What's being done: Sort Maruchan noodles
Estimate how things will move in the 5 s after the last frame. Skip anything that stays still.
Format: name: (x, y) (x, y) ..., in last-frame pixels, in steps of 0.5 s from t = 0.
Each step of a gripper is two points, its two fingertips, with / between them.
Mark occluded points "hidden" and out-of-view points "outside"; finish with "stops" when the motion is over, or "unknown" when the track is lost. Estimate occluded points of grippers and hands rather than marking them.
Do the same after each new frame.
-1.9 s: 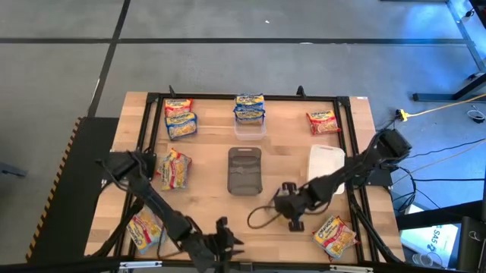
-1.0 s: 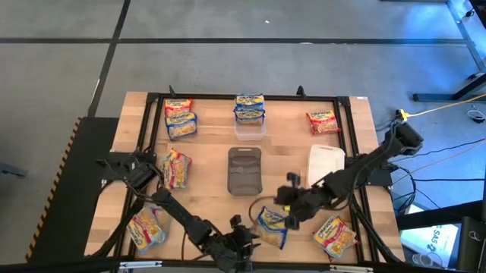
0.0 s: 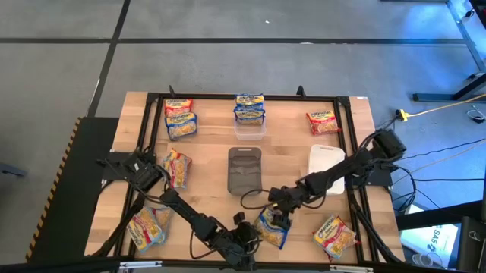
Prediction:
dark blue noodle packet: (272, 228) (274, 230) (273, 231) (271, 228) (260, 194) (250, 154) (248, 130) (247, 111) (252, 118) (253, 122) (251, 123)
robot's left gripper: (261, 235)/(262, 241) (262, 230)/(264, 236) (260, 234)/(261, 240) (243, 244)/(243, 250) (237, 231)/(237, 237) (224, 201)/(225, 206) (225, 193)/(226, 199) stops
robot's right gripper: (271, 225)/(275, 211) (269, 233)/(271, 221) (268, 230)/(269, 224) (269, 231)/(269, 227) (266, 196)/(266, 191) (254, 130)/(255, 125) (254, 105)/(254, 100) (254, 118)/(253, 114) (254, 123)/(253, 119) (253, 126)/(252, 123) (249, 125)/(247, 116)

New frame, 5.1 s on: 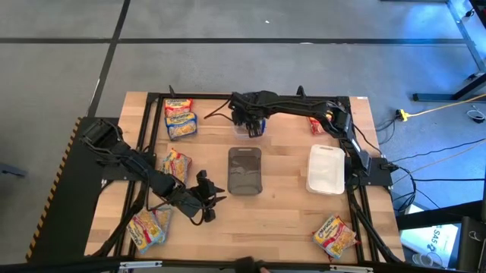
dark blue noodle packet: (181, 126) (181, 126) (181, 126) (181, 126) (181, 126) (185, 129) (190, 133) (197, 141) (209, 161) (212, 184) (218, 208)
robot's left gripper: (225, 192)/(227, 197) (225, 192)/(227, 197) (225, 191)/(227, 197) (228, 184)/(230, 189) (206, 144)/(210, 148) (178, 121)/(183, 123) (183, 125)/(187, 128) (204, 142)/(207, 146) (208, 161)/(211, 165) (207, 182)/(209, 186) (207, 205)/(208, 210)
robot's right gripper: (250, 122)/(249, 112) (252, 119)/(251, 111) (256, 123)/(256, 115) (272, 138)/(273, 130) (264, 160)/(265, 152) (266, 164)/(267, 156) (266, 165)/(266, 157) (265, 165)/(266, 157) (265, 165)/(266, 157) (265, 165)/(266, 157) (269, 182)/(269, 174)

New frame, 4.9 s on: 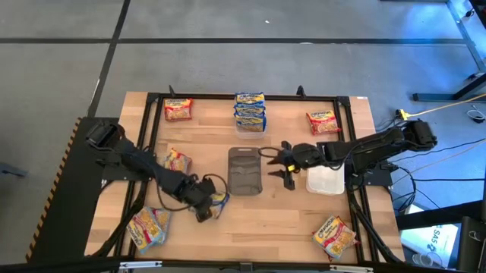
dark blue noodle packet: (214, 203) (232, 225) (241, 233) (245, 230) (248, 229) (251, 229) (251, 229) (252, 229) (251, 230) (249, 231) (247, 228)
robot's left gripper: (205, 200)/(207, 205) (223, 223)/(223, 228) (250, 226)/(249, 233) (235, 238)/(234, 244) (235, 236)/(235, 242) (235, 240)/(235, 246) (239, 233)/(239, 239) (240, 233)/(241, 239) (242, 234)/(242, 240) (240, 237)/(240, 243) (228, 239)/(228, 246)
robot's right gripper: (268, 175)/(268, 167) (277, 206)/(276, 198) (281, 220)/(278, 211) (273, 222)/(275, 212) (266, 228)/(269, 219) (263, 227)/(268, 218) (263, 226)/(267, 217) (257, 230)/(262, 222) (246, 238)/(252, 230) (247, 238)/(249, 232) (249, 239)/(250, 234)

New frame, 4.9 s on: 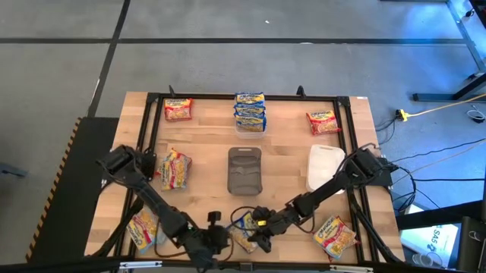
dark blue noodle packet: (246, 232) (251, 213) (249, 139) (246, 109) (246, 108) (246, 112) (246, 116) (248, 118) (249, 120) stops
robot's left gripper: (230, 239)/(230, 246) (226, 231)/(225, 237) (229, 217)/(229, 223) (229, 211)/(229, 216) stops
robot's right gripper: (248, 240)/(249, 235) (256, 221)/(256, 214) (258, 151)/(260, 144) (253, 110)/(253, 103) (254, 121)/(253, 115) (255, 112)/(255, 105) (254, 127)/(254, 121) (256, 129)/(255, 123) (257, 134)/(255, 123) (254, 130)/(254, 123) (253, 128)/(253, 128)

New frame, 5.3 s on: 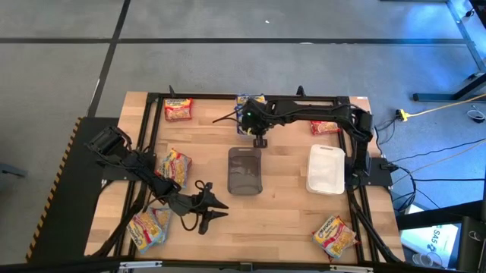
light blue and pink noodle packet: (335, 237) (335, 237) (335, 237) (335, 237) (335, 237) (335, 240) (333, 243) (313, 231) (276, 212) (276, 216) (271, 232)
robot's left gripper: (229, 209)/(228, 215) (229, 209)/(228, 214) (233, 213)/(233, 219) (251, 236)/(250, 242) (258, 255)/(257, 261) (254, 258)/(253, 265) (255, 257)/(254, 263) (255, 255)/(254, 262) (259, 247)/(258, 253) (260, 233)/(261, 239) (253, 235)/(254, 240)
robot's right gripper: (252, 130)/(252, 130) (250, 133)/(250, 124) (273, 166)/(272, 153) (307, 217)/(306, 203) (331, 231)/(335, 219) (328, 234)/(333, 224) (328, 231)/(329, 227) (307, 220)/(307, 220) (287, 205)/(288, 202) (283, 223)/(285, 211) (280, 236)/(281, 222)

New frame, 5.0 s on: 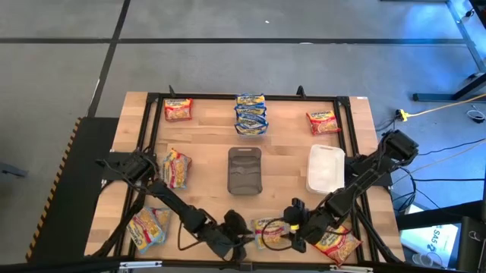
light blue and pink noodle packet: (271, 232) (271, 231) (273, 234) (274, 234) (273, 232) (272, 231) (272, 219) (256, 177) (245, 155) stops
robot's left gripper: (253, 235)/(254, 240) (258, 242)/(259, 247) (256, 234)/(257, 240) (260, 239)/(261, 244) (261, 235)/(261, 240) (263, 233)/(264, 239) (254, 242)/(254, 248) (225, 216)/(224, 221) (225, 205)/(225, 211) stops
robot's right gripper: (280, 236)/(281, 222) (274, 220)/(276, 207) (283, 222)/(285, 209) (285, 234)/(289, 226) (276, 235)/(280, 228) (269, 235)/(271, 226) (270, 231)/(270, 228) (257, 175)/(257, 171) (248, 158)/(248, 154) (246, 161)/(246, 155) (248, 160)/(248, 147)

